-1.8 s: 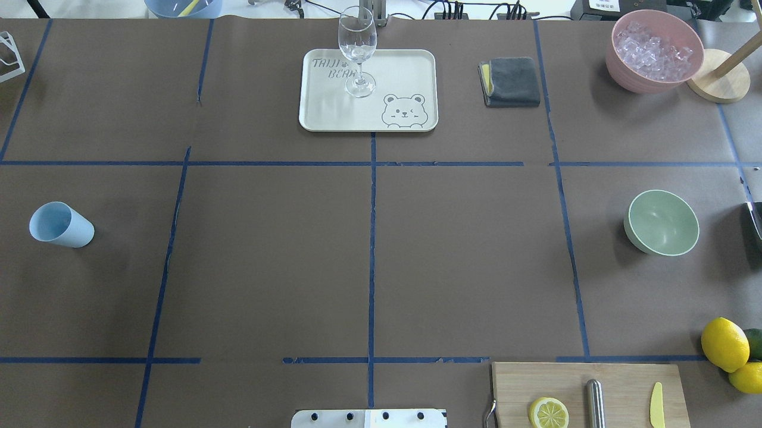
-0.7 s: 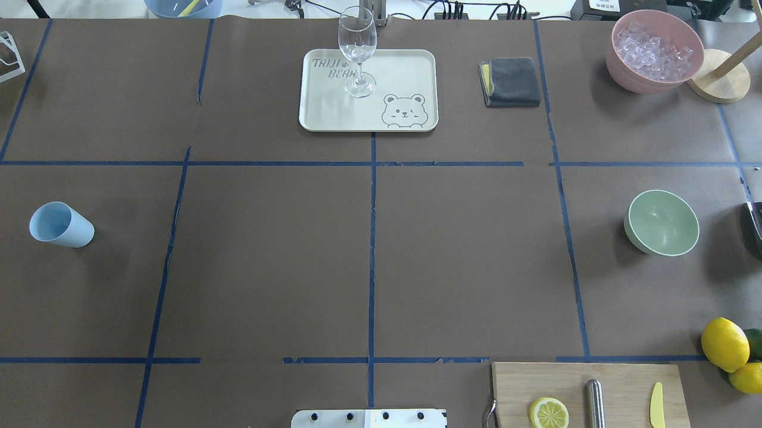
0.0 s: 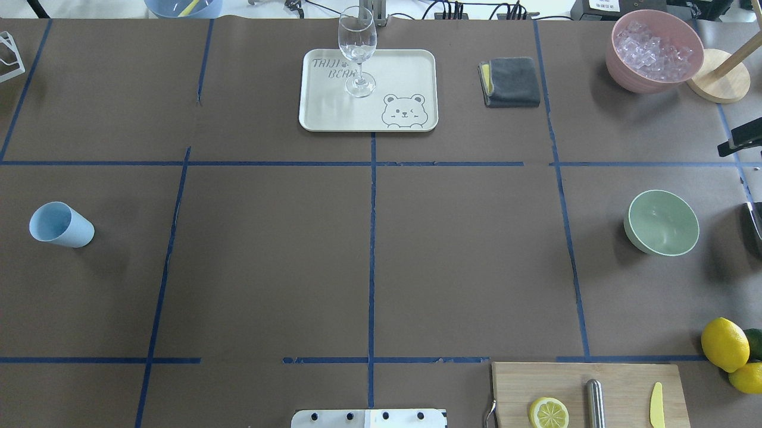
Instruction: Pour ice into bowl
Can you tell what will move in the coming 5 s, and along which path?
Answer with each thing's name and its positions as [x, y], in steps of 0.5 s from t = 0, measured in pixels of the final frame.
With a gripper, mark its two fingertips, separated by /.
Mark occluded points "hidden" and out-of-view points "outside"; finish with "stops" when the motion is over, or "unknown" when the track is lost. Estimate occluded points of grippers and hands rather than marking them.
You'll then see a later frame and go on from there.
green bowl: [661, 222] [661, 222] [661, 222] [659, 222] [632, 208] [575, 174] [508, 156] [441, 156] [407, 165] [395, 173] [389, 179]
robot's left gripper: outside outside outside/[1, 164] outside/[7, 165] outside/[6, 175] outside/[28, 205] [6, 227]/[53, 230] [23, 251]/[69, 251] [19, 251]/[66, 250] [39, 238]/[85, 237] [48, 233]/[94, 231]
robot's right gripper: [706, 160]/[746, 166] [680, 199]/[719, 204] [669, 220]/[707, 224] [675, 227]/[684, 227] [666, 223]/[667, 223] [609, 189]/[610, 189] [533, 172]/[535, 173] [469, 174]/[471, 175] [432, 185]/[434, 186] [422, 195]/[424, 196] [417, 199]/[419, 200]

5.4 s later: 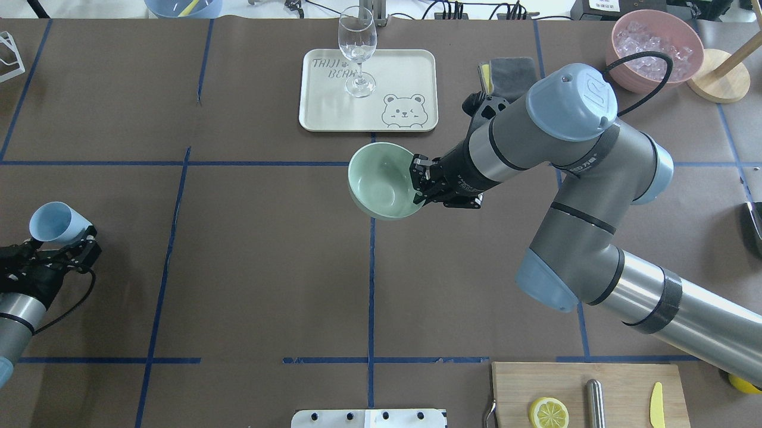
light blue cup: [62, 225] [58, 203] [53, 181] [55, 158] [59, 138] [77, 143] [128, 162] [163, 174] [197, 187] stops
green bowl: [387, 181] [372, 190] [358, 199] [319, 211] [280, 222] stops
clear ice cubes: hidden hidden hidden hidden hidden hidden [120, 163] hidden hidden hidden [274, 225]
robot's left gripper: [47, 228]/[93, 226] [44, 217]/[88, 215] [48, 184]/[85, 182] [36, 142]/[77, 145] [49, 132]/[88, 139] [59, 131]/[101, 143] [116, 152]/[157, 164] [166, 175]/[203, 188] [184, 165]/[211, 184] [199, 164]/[212, 183] [204, 164]/[209, 182]
robot's right gripper: [416, 200]/[418, 201] [412, 205]/[414, 206] [397, 215]/[399, 216] [331, 229]/[333, 230] [313, 234]/[315, 235] [302, 221]/[325, 230] [346, 203]/[392, 221] [385, 192]/[431, 209] stops

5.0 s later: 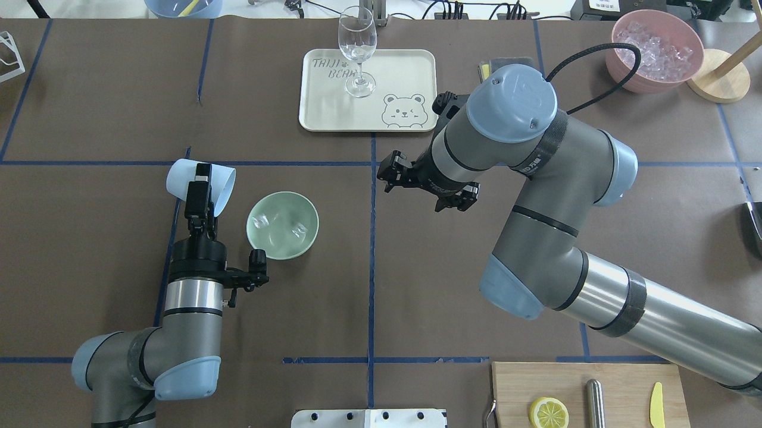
light blue cup: [201, 185] [201, 185] [200, 185] [203, 185] [216, 183] [222, 179] [207, 164] [139, 144] [66, 123] [56, 130] [47, 139]
clear ice cubes: [274, 225] [284, 229] [288, 232] stops
robot's left gripper: [204, 164]/[209, 182] [205, 166]/[207, 183] [204, 165]/[206, 182] [206, 164]/[208, 181] [216, 157]/[220, 177] [231, 157]/[235, 183] [175, 125]/[186, 159] [96, 114]/[121, 149] [47, 108]/[83, 138] [44, 116]/[84, 136] [32, 133]/[73, 147]
robot's right gripper: [388, 189]/[434, 206] [389, 190]/[435, 207] [388, 190]/[434, 207] [388, 190]/[434, 207] [388, 190]/[434, 207] [387, 191]/[433, 208] [368, 207]/[415, 223] [346, 220]/[393, 235] [320, 229]/[365, 244] [294, 220]/[339, 235] [291, 216]/[334, 230]

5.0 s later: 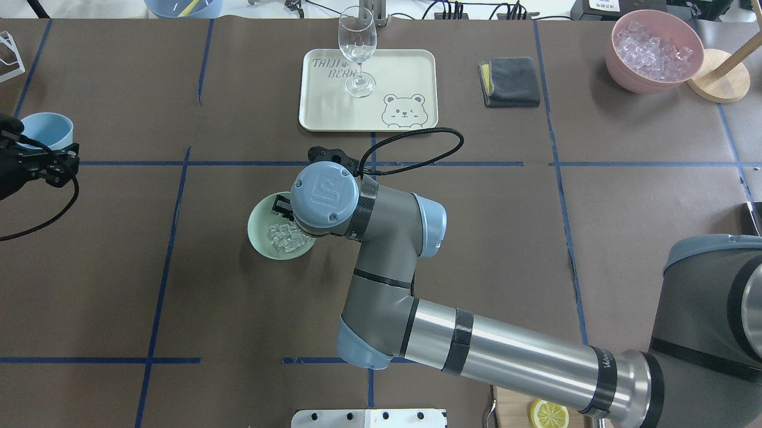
light blue cup: [48, 138] [40, 148] [45, 161] [55, 184] [56, 202] [53, 211] [50, 219] [55, 227] stops
green bowl: [283, 225] [280, 221] [273, 211] [304, 195] [358, 182] [398, 180] [439, 178] [448, 178] [464, 184] [511, 199] [571, 212]
clear ice cubes: [289, 233] [284, 228] [276, 215] [308, 199] [361, 187] [399, 185] [436, 183] [445, 184] [459, 189] [502, 204] [559, 217]
robot's left gripper: [33, 132]/[74, 146] [29, 143]/[68, 156] [39, 158]/[75, 168] [55, 191]/[90, 196] [40, 197]/[74, 199] [37, 209]/[69, 209] [44, 214]/[76, 213] [36, 213]/[82, 214] [19, 206]/[69, 210] [12, 180]/[65, 190] outside/[25, 153]
robot's right gripper: [291, 216]/[334, 230] [300, 222]/[322, 229] [306, 222]/[308, 223] [329, 201]/[332, 201] [407, 188]/[409, 189] [456, 184]/[458, 184] [474, 187]/[476, 187] [480, 186]/[482, 187] [490, 190]/[492, 190] [539, 205]/[541, 205] [612, 225]/[614, 225]

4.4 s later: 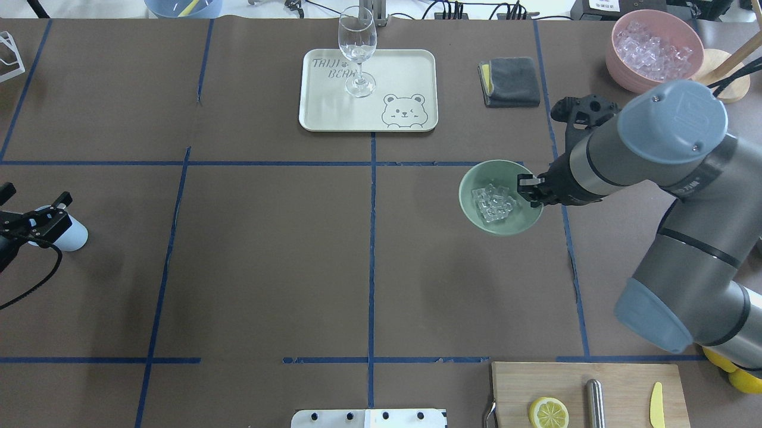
green bowl: [501, 197] [562, 210] [622, 223] [652, 227] [669, 228] stops
clear ice cubes: [493, 202] [549, 215] [606, 228] [635, 232] [652, 231] stops
robot's left gripper: [15, 186]/[67, 195] outside/[33, 158] outside outside outside outside outside outside outside stops
robot's right gripper: [528, 202]/[530, 202] [599, 223]/[601, 224] [662, 227]/[664, 227] [682, 227]/[687, 227] [701, 213]/[735, 211] [754, 197]/outside outside outside outside outside outside

